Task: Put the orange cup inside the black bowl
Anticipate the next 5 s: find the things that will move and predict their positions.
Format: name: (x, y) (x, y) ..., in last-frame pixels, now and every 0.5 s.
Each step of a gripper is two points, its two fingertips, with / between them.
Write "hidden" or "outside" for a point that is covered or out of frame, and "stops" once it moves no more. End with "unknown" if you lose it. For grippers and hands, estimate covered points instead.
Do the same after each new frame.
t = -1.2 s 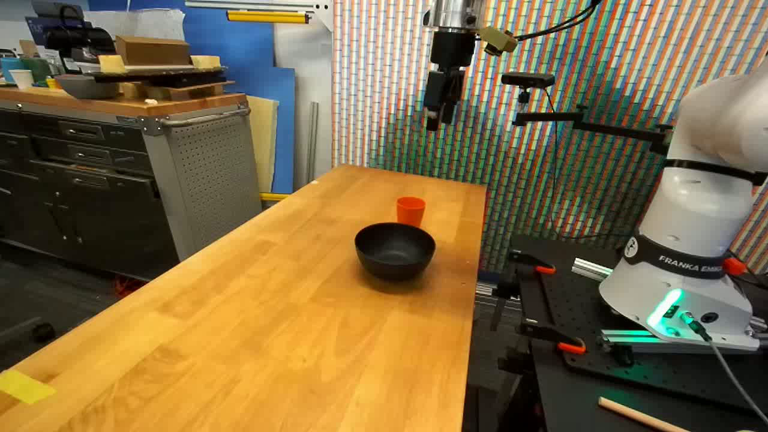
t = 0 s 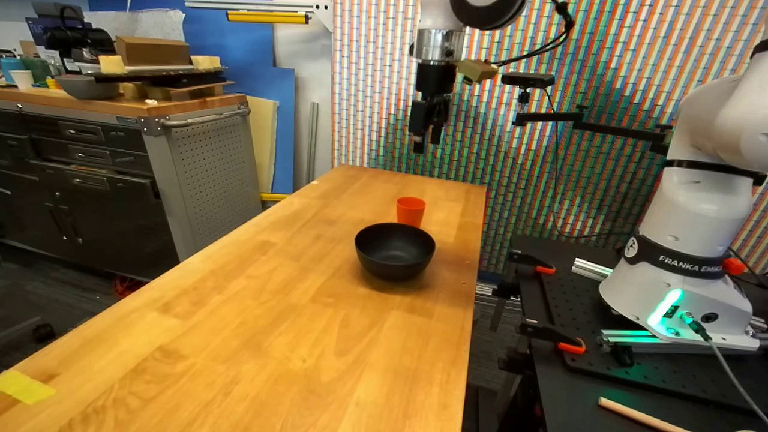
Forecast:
orange cup: (410, 214) (410, 214) (410, 214) (414, 214) (419, 216) (423, 219) (425, 221) (426, 221) (431, 223) (435, 223) (426, 209)
gripper: (434, 144)/(419, 153) (416, 180)/(399, 192) (410, 189)/(393, 202) (415, 198)/(397, 210) (414, 216)/(406, 220) (416, 216)/(407, 220) (414, 204)/(393, 212) (425, 206)/(403, 215) (438, 209)/(417, 219) (444, 219)/(426, 229) (436, 210)/(419, 219)

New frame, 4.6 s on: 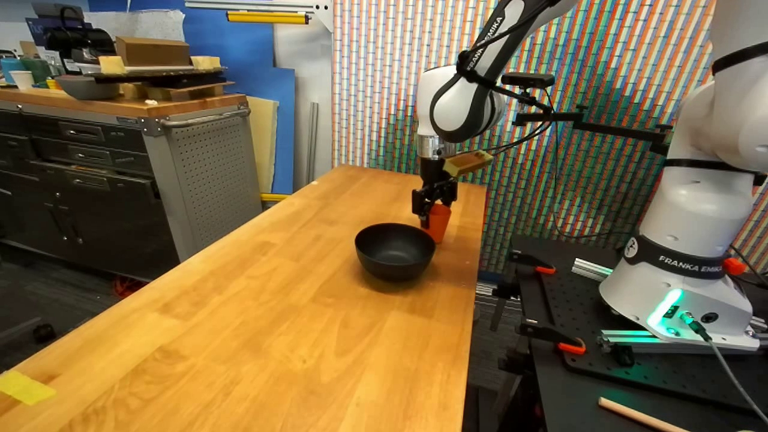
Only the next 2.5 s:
orange cup: (436, 223) (424, 206) (414, 195) (409, 223) (403, 244) (402, 245)
gripper: (443, 219)/(426, 228) (431, 204)/(415, 213) (420, 187)/(405, 200) (417, 217)/(405, 233) (408, 236)/(396, 255) (398, 220)/(385, 240)

